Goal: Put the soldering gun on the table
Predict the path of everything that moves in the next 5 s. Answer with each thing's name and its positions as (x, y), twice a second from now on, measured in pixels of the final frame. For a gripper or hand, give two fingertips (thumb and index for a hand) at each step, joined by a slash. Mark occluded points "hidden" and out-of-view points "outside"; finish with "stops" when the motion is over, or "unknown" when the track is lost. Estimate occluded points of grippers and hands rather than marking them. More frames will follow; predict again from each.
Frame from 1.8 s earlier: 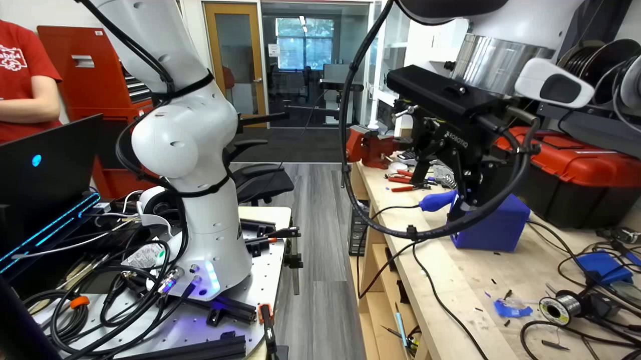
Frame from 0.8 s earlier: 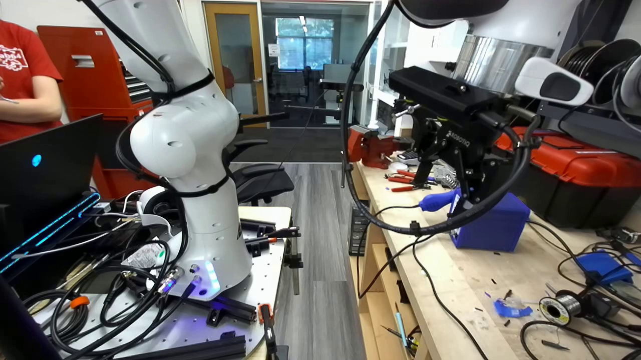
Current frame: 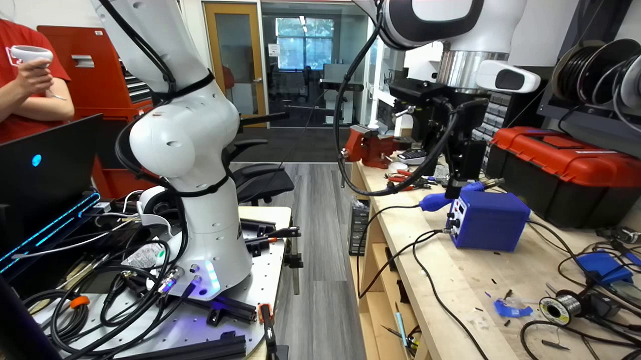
hand on the right: (30, 57)/(51, 61) (62, 54)/(79, 59) (73, 55)/(90, 58) (50, 73)/(73, 78) (57, 73)/(80, 79) (58, 55)/(80, 59) (65, 48)/(87, 52) (83, 49)/(104, 53) (97, 55)/(118, 59) (105, 59)/(125, 63) (112, 65)/(131, 67)
hand on the left: outside outside (3, 81)/(0, 92) outside outside outside outside (3, 68)/(0, 83) (4, 66)/(0, 84) stops
gripper: (451, 198)/(429, 177) (450, 197)/(436, 180) (474, 222)/(461, 203) (477, 223)/(464, 203) (477, 223)/(464, 203) (480, 215)/(467, 197) (478, 195)/(469, 178) (454, 183)/(449, 169) (434, 184)/(427, 170) (433, 192)/(425, 179) (444, 195)/(435, 181)

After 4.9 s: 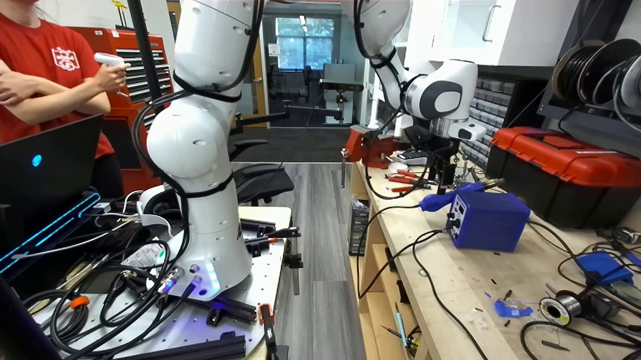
blue soldering gun: (457, 195) (457, 195) (457, 195) (458, 195) (466, 187) (474, 177) (487, 157) (500, 153) (511, 165) (509, 186) (496, 215)
hand on the right: (110, 63)/(130, 65) (115, 69)/(134, 72) (116, 73)/(134, 76) (107, 69)/(125, 72) (84, 54)/(103, 55) (64, 41)/(82, 41) (52, 36)/(69, 39) (36, 38)/(56, 41) (34, 52)/(55, 56) (45, 73)/(65, 77) (59, 94)/(78, 99)
gripper: (441, 194)/(432, 180) (446, 200)/(437, 185) (445, 204)/(437, 189) (445, 206)/(439, 195) (448, 203)/(445, 196) (460, 187)/(456, 180) (473, 169)/(469, 162) (487, 166)/(482, 158) (494, 179)/(489, 171) (492, 200)/(486, 192) (475, 228)/(471, 219)

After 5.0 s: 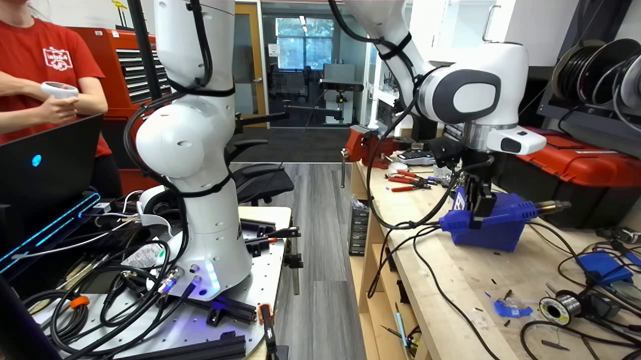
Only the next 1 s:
blue soldering gun: (496, 215) (490, 238) (480, 255)
hand on the right: (59, 94)/(78, 99) (71, 102)/(90, 106) (79, 105)/(100, 109)
gripper: (475, 228)/(471, 219) (469, 249)/(465, 240) (461, 265)/(457, 255)

